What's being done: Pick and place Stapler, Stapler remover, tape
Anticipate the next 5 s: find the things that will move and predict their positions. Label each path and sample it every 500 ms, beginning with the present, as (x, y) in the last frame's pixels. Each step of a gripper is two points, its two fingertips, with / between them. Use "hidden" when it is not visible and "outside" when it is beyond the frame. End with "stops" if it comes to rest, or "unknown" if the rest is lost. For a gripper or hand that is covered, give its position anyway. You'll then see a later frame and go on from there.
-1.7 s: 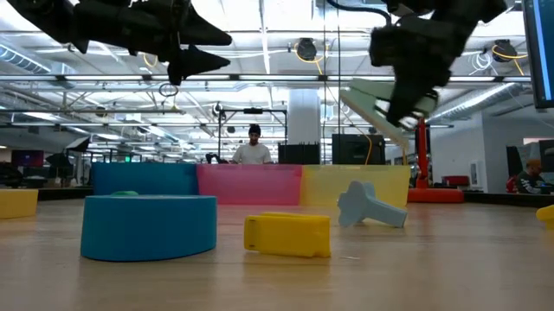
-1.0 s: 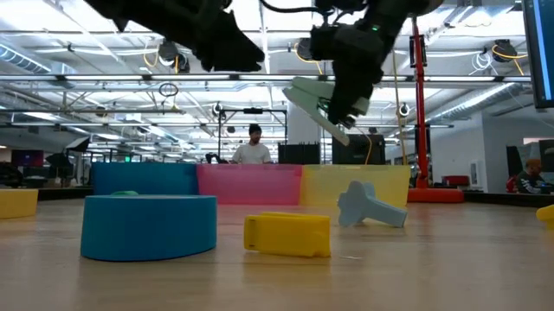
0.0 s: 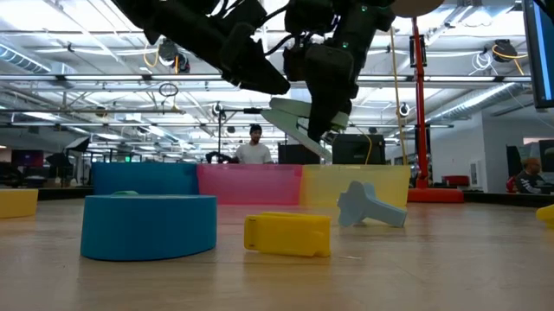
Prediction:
pale green stapler: (305, 123) (305, 119) (305, 115) (303, 115) (292, 126) (273, 138) (246, 130) (219, 110) (211, 101) (202, 92) (197, 110)
pink plastic bin: (249, 184) (249, 184) (249, 184) (249, 184) (249, 184) (249, 184) (250, 177) (250, 169) (252, 176) (253, 183) (254, 184)
robot's left gripper: (286, 92)/(290, 89) (286, 99)/(289, 92) (294, 114)/(298, 103) (291, 112)/(293, 102) (286, 114)/(287, 106) (258, 142)/(259, 139) (233, 122)/(237, 120) (207, 94)/(214, 91) (197, 78)/(205, 74) (196, 82)/(204, 78) (162, 100)/(173, 100)
robot's right gripper: (311, 137)/(313, 141) (301, 126)/(304, 131) (309, 126)/(311, 131) (312, 129)/(314, 133) (312, 128)/(314, 133) (319, 126)/(321, 135) (334, 104)/(335, 113) (355, 111)/(355, 117) (353, 118)/(354, 123) (347, 115)/(349, 121) (348, 116)/(350, 121)

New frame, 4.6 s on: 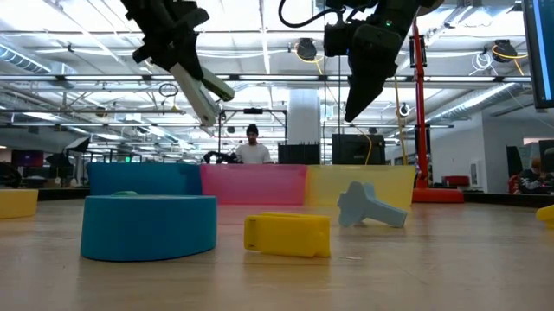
pale green stapler: (201, 90) (196, 115) (190, 141) (185, 166) hidden hidden hidden hidden hidden hidden hidden
robot's left gripper: (192, 83)/(200, 81) (162, 110)/(173, 111) (175, 135)/(187, 136) (180, 160)/(191, 162) (177, 167)/(196, 171) (184, 121)/(203, 120) (186, 75)/(198, 65) (174, 80)/(182, 67) (165, 85)/(168, 71) (162, 84)/(160, 67) (158, 86)/(159, 66)
robot's right gripper: (347, 115)/(349, 121) (348, 116)/(349, 121) (349, 116)/(349, 121) (349, 116)/(350, 121) (348, 115)/(349, 121) (348, 115)/(349, 121) (359, 120)/(358, 124) (360, 114)/(359, 120) (377, 81)/(379, 92) (405, 61)/(407, 81) (425, 73)/(424, 91)

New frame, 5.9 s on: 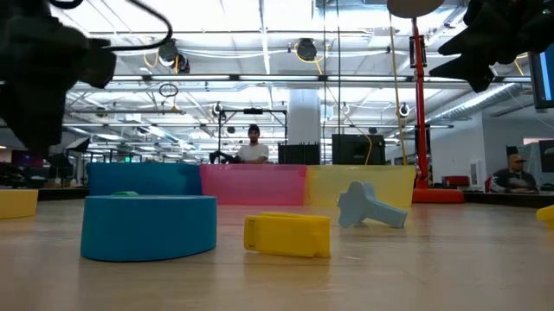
yellow tape roll: (11, 203) (11, 203) (11, 203) (10, 200) (9, 197) (31, 173) (143, 62) (215, 20) (262, 8) (276, 13) (276, 11)
robot's left gripper: (46, 159)/(58, 148) (15, 171)/(24, 170) outside outside outside outside (157, 85)/(159, 80) (239, 27)/(240, 21) (277, 23)/(278, 16) (284, 35)/(285, 29) (284, 33)/(284, 27)
robot's right gripper: (435, 55)/(430, 75) (435, 56)/(430, 75) (435, 56)/(430, 75) (435, 56)/(430, 75) (435, 56)/(430, 75) (435, 56)/(430, 75) (423, 38)/(419, 62) (392, 46)/(389, 69) (355, 9)/(348, 34) (322, 1)/(319, 22) (292, 14)/(293, 28)

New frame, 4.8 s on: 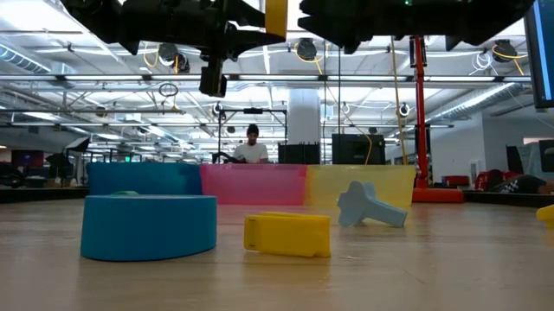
yellow tape roll: (276, 14) (276, 7) (276, 8) (275, 11) (273, 16) (274, 19) (276, 24) (291, 48) (314, 84) (324, 110) (333, 136)
robot's left gripper: (284, 34)/(285, 28) (284, 27)/(285, 20) (284, 27)/(285, 21) (284, 30)/(284, 24) (281, 39)/(282, 33) (280, 41)/(281, 34) (279, 52)/(281, 23) (272, 74)/(277, 44) (261, 103)/(269, 77) (255, 120)/(264, 99) (228, 87)/(235, 71)
robot's right gripper: (298, 9)/(298, 24) (289, 14)/(291, 27) (287, 18)/(289, 31) (273, 18)/(277, 31) (271, 31)/(274, 40) (272, 30)/(272, 32) (273, 38)/(274, 40) (286, 56)/(286, 58) (315, 89)/(316, 89) (332, 115)/(333, 115) (337, 130)/(339, 130)

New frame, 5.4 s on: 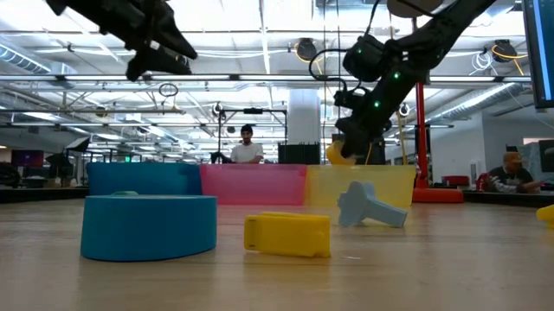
yellow tape roll: (340, 156) (346, 168) (357, 175) (357, 175) (357, 175) hidden hidden hidden hidden hidden hidden
robot's left gripper: (191, 73)/(198, 58) (169, 84)/(177, 71) (159, 99)/(165, 84) (158, 99)/(164, 85) (161, 92)/(169, 75) (160, 66)/(160, 49) (151, 76)/(147, 56) (149, 73)/(141, 54) (145, 81)/(137, 61) (145, 81)/(137, 61) (143, 78)/(133, 57)
robot's right gripper: (343, 155)/(345, 154) (354, 167)/(355, 167) (365, 177)/(366, 177) (366, 177)/(368, 178) (366, 177)/(368, 178) (373, 181)/(375, 181) (379, 183)/(381, 183) (379, 183)/(381, 183) (374, 182)/(378, 182) (369, 180)/(379, 181) (365, 145)/(372, 151)

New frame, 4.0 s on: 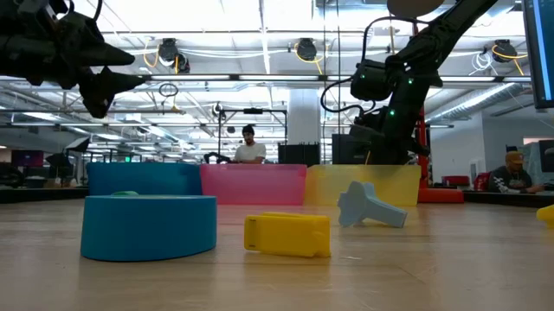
robot's left gripper: (145, 81)/(137, 61) (145, 81)/(137, 61) (143, 78)/(133, 57) (138, 84)/(127, 63) (131, 67)/(116, 42) (114, 46)/(90, 19) (110, 52)/(85, 24) stops
robot's right gripper: (374, 182)/(378, 182) (369, 180)/(379, 181) (365, 145)/(372, 151) (459, 113)/(465, 122) (536, 106)/(541, 115) outside outside outside outside outside outside

